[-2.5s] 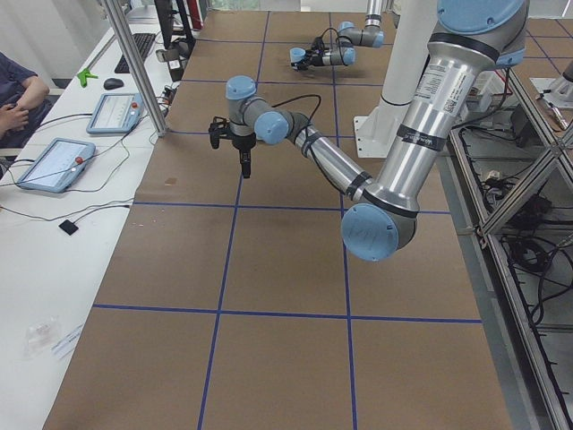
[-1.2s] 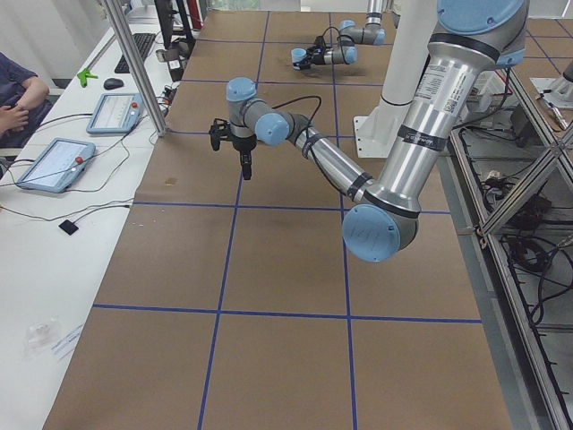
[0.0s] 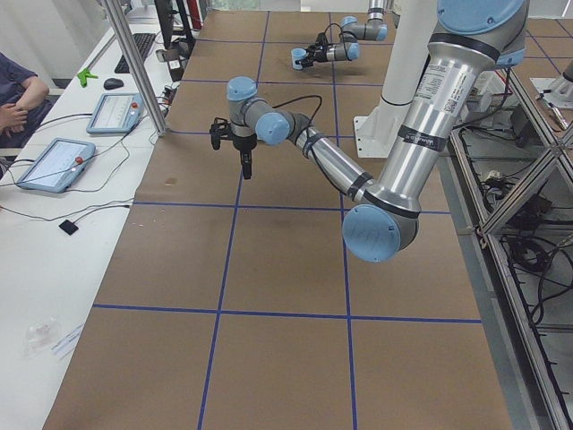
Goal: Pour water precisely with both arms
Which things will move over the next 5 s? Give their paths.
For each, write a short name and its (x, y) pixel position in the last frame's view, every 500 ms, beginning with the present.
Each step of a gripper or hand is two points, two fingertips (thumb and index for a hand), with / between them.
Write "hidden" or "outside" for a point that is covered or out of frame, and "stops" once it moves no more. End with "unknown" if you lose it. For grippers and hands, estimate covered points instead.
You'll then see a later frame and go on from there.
hand on the right: (7, 105)/(2, 110) (7, 105)/(2, 110) (6, 105)/(2, 110) (6, 105)/(2, 110) (6, 105)/(2, 110) (6, 109)/(3, 116) (6, 114)/(5, 124) (5, 119)/(7, 131) (4, 114)/(5, 125) (3, 109)/(3, 120) (2, 105)/(1, 116)
robot's left gripper: (247, 179)/(246, 160) (248, 179)/(247, 160) (248, 179)/(247, 160) (248, 179)/(247, 160) (248, 180)/(247, 161) (248, 180)/(247, 161) (248, 174)/(247, 156) (254, 150)/(252, 132) (256, 136)/(255, 118) (258, 136)/(258, 119) (260, 139)/(260, 122)
robot's right gripper: (299, 64)/(303, 53) (300, 61)/(304, 51) (300, 57)/(304, 46) (300, 50)/(304, 39) (295, 39)/(299, 28) (287, 35)/(292, 22) (273, 33)/(277, 19) (255, 30)/(258, 14) (242, 25)/(244, 10) (240, 22)/(240, 9) (244, 23)/(243, 13)

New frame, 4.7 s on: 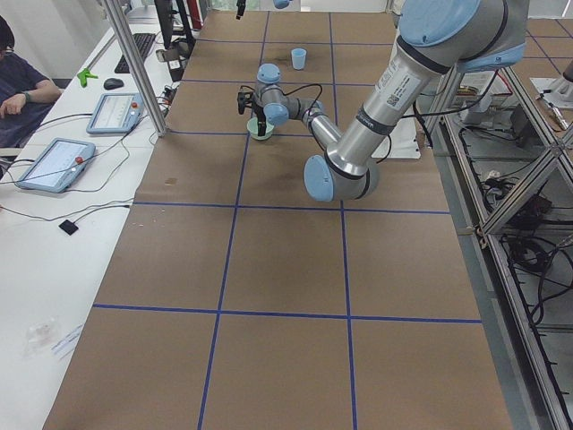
pale green bowl: (261, 129) (261, 129) (261, 129) (260, 128) (259, 128) (256, 125) (250, 119) (250, 150) (250, 186) (254, 215) (264, 233)
robot's left gripper: (260, 137)/(260, 120) (260, 140)/(259, 125) (259, 139)/(259, 129) (259, 140)/(259, 134) (259, 140)/(259, 136) (259, 136)/(259, 135) (254, 131)/(253, 130) (247, 150)/(247, 150) (245, 191)/(245, 190) (253, 231)/(253, 231) (264, 248)/(264, 247)

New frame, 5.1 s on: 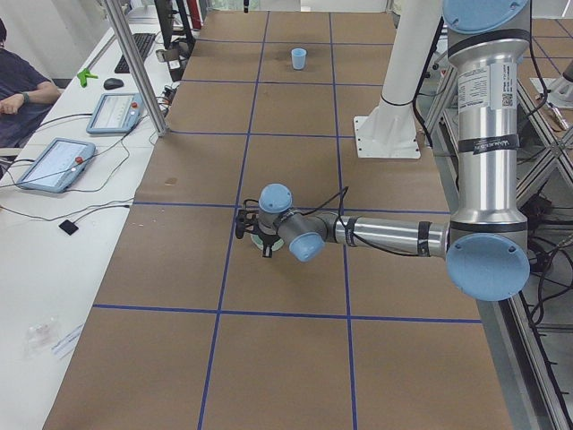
hand on the right: (1, 105)/(0, 115) (0, 93)/(0, 102) outside outside outside (2, 44)/(0, 48) (3, 39)/(0, 40) (4, 34)/(0, 32) (3, 42)/(0, 44) (2, 48)/(0, 55) outside
robot's left gripper: (266, 250)/(266, 249) (271, 244)/(271, 243) (271, 239)/(271, 238) (270, 243)/(270, 242) (269, 245)/(269, 245) (268, 250)/(268, 247) (268, 252)/(267, 243) (260, 258)/(261, 233) (243, 269)/(249, 244) (232, 287)/(241, 259) (236, 297)/(244, 268)
robot's right gripper: (249, 16)/(249, 9) (250, 16)/(250, 10) (250, 17)/(251, 10) (250, 17)/(250, 10) (250, 17)/(250, 10) (250, 17)/(250, 10) (250, 17)/(250, 10) (252, 17)/(253, 10) (261, 15)/(261, 7) (274, 10)/(274, 2) (282, 9)/(282, 1)

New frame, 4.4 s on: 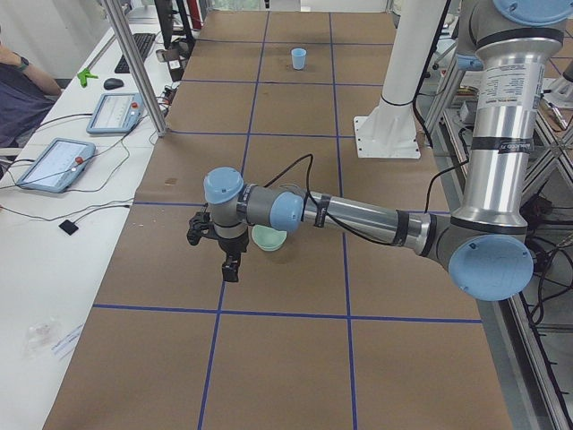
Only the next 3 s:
robot's left gripper: (232, 285)/(241, 257) (235, 297)/(244, 267) (240, 302)/(248, 272) (244, 306)/(252, 275) (252, 312)/(258, 281) (256, 314)/(262, 283) (256, 315)/(262, 283)

